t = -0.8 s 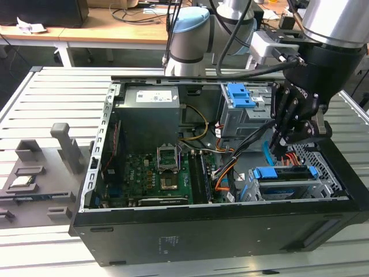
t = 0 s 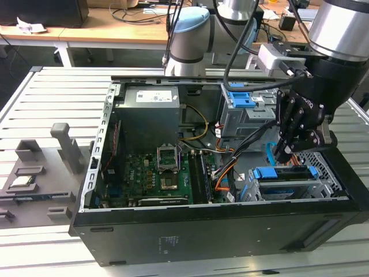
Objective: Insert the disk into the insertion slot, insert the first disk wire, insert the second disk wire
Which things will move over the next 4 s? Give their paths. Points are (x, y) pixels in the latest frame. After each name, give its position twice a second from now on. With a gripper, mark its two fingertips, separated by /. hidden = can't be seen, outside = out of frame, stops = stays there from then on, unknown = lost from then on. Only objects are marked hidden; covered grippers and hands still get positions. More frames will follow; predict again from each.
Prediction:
black robot gripper: (283, 163)/(279, 159) (287, 168)/(283, 164) (288, 169)/(284, 166) (288, 171)/(285, 167) (288, 172)/(285, 168) (292, 164)/(288, 161) (296, 157)/(292, 153) (299, 149)/(295, 145) (302, 145)/(298, 141)

